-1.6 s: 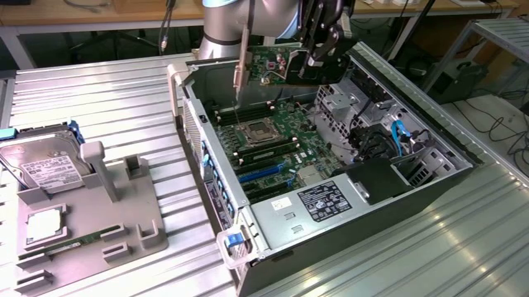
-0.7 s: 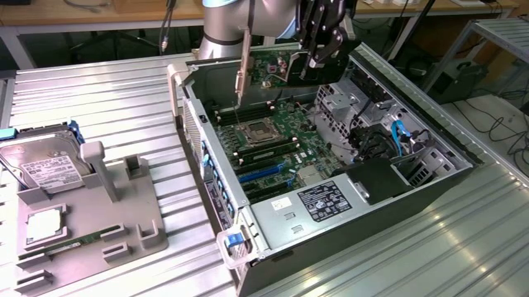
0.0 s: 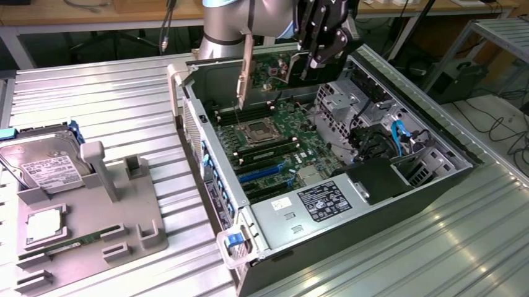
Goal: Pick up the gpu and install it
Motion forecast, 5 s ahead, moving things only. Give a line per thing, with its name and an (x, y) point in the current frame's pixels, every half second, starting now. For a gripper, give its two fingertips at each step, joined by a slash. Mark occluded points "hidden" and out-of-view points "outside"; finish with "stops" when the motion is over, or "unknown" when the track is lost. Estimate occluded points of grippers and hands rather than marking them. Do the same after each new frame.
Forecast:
green graphics card: (293, 68) (293, 68) (293, 68) (293, 69) (293, 69) (293, 70) (293, 71) (293, 72) (292, 74) (292, 78) (291, 81)
gripper: (302, 70)/(307, 77) (302, 70)/(307, 78) (302, 70)/(307, 78) (302, 70)/(307, 78) (302, 71)/(307, 78) (302, 71)/(307, 79) (302, 72)/(308, 79) (301, 72)/(308, 80) (301, 74)/(307, 81) (300, 78)/(306, 85) (299, 82)/(305, 89)

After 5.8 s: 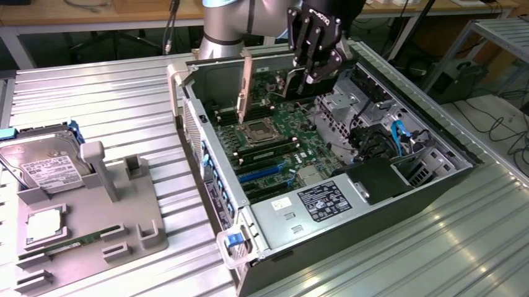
green graphics card: (289, 85) (289, 86) (288, 88) (288, 89) (287, 94) (286, 98) (285, 101) (284, 104) (283, 106) stops
gripper: (298, 84)/(304, 91) (297, 86)/(303, 93) (297, 87)/(303, 94) (297, 88)/(302, 95) (296, 90)/(302, 97) (294, 96)/(300, 103) (292, 104)/(297, 111) (291, 106)/(296, 113) stops

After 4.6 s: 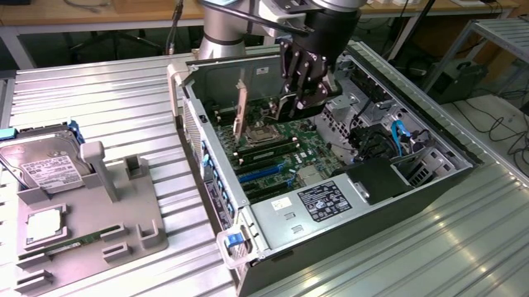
green graphics card: (282, 109) (282, 110) (281, 111) (281, 111) (280, 112) (279, 112) (279, 113) (279, 113) (279, 115) (278, 118) (278, 121)
gripper: (290, 108)/(295, 115) (289, 108)/(294, 116) (289, 109)/(294, 116) (288, 110)/(293, 117) (288, 110)/(293, 118) (287, 111)/(292, 118) (287, 112)/(292, 119) (286, 112)/(291, 119) (286, 114)/(290, 121) (286, 117)/(291, 125) (287, 119)/(292, 126)

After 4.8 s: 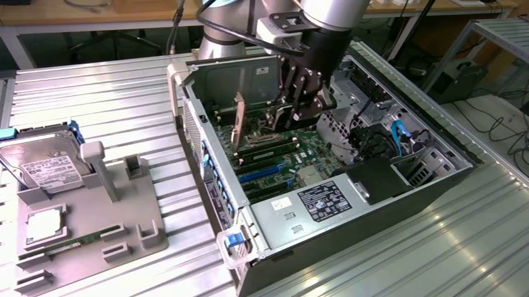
green graphics card: (278, 120) (277, 123) (277, 126) (276, 130) (274, 132) (272, 137) (271, 142) (270, 144) (269, 146) (268, 149) (267, 151)
gripper: (287, 118)/(292, 125) (287, 120)/(292, 127) (287, 124)/(291, 131) (285, 128)/(290, 134) (282, 132)/(286, 139) (280, 136)/(284, 143) (280, 141)/(284, 148) (278, 143)/(282, 150) (277, 145)/(282, 152) (276, 147)/(280, 154) (276, 149)/(280, 156)

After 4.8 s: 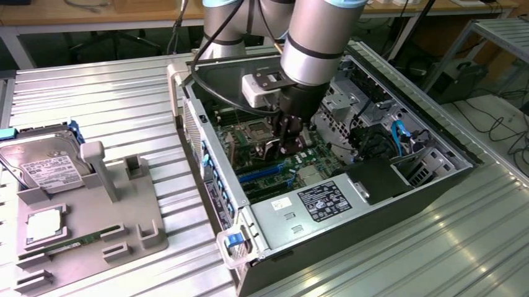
green graphics card: (267, 150) (266, 152) (265, 153) (264, 155) (263, 156) (262, 157) (261, 158) stops
gripper: (276, 148)/(280, 155) (276, 151)/(280, 158) (275, 152)/(279, 159) (273, 153)/(277, 160) (271, 155)/(275, 162) (270, 157)/(274, 163) stops

